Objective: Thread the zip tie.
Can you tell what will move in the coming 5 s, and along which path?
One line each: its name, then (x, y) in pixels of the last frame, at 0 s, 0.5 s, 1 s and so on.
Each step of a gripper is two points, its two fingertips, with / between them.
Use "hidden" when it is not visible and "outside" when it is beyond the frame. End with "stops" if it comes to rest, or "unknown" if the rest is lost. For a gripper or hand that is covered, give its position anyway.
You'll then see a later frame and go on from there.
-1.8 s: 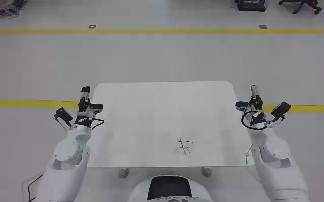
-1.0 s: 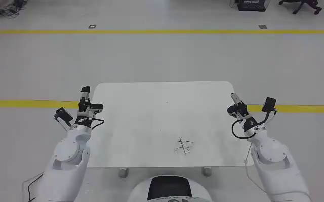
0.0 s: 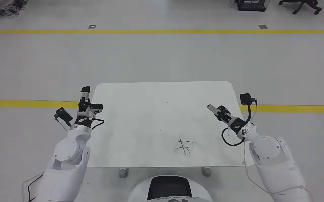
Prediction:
robot's right gripper: (208, 106)/(217, 109) (191, 118)/(210, 110) (190, 120)/(208, 109) (188, 131)/(205, 112) (188, 131)/(205, 112) (188, 145)/(201, 122) (186, 144)/(197, 120) (188, 145)/(195, 118) (186, 146)/(192, 119) (181, 151)/(185, 124) (181, 152)/(185, 126)

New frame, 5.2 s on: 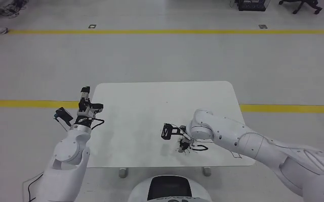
robot's right gripper: (180, 153)/(184, 128) (179, 154)/(184, 129) (180, 156)/(185, 131) (181, 153)/(184, 136) (181, 150)/(183, 140) (182, 151)/(183, 143) stops

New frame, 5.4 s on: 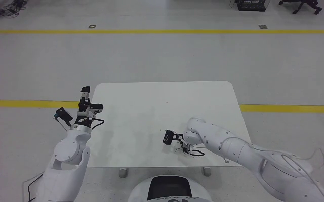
robot's right gripper: (184, 150)/(185, 144) (183, 152)/(184, 145) (181, 152)/(183, 144) (181, 150)/(182, 145) (182, 151)/(183, 147) (182, 151)/(183, 148) (182, 149)/(182, 148) (181, 148)/(181, 148) (181, 149)/(181, 148) stops

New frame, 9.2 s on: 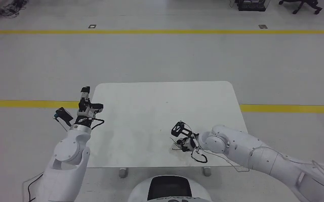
black zip tie: (176, 143) (177, 145) (178, 146) (179, 148) (177, 148) (176, 146) (175, 143) (174, 142) (179, 140) (181, 139) (182, 139)
robot's right gripper: (178, 146)/(178, 145) (179, 148)/(179, 148) (179, 150)/(179, 150) (177, 151)/(178, 151) (175, 150)/(175, 150) (172, 150)/(172, 150) (172, 148)/(172, 148) (174, 144)/(174, 144) (179, 143)/(180, 143) (182, 142)/(182, 142) (183, 142)/(183, 141)

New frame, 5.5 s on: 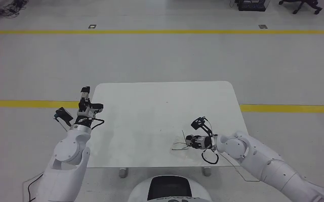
robot's left gripper: (98, 105)/(86, 88) (98, 105)/(86, 88) (98, 105)/(86, 88) (98, 105)/(86, 88) (98, 105)/(86, 88) (105, 104)/(102, 88) (108, 104)/(117, 93) (112, 101)/(132, 95) (110, 98)/(136, 94) (114, 93)/(143, 94) (125, 92)/(153, 102)

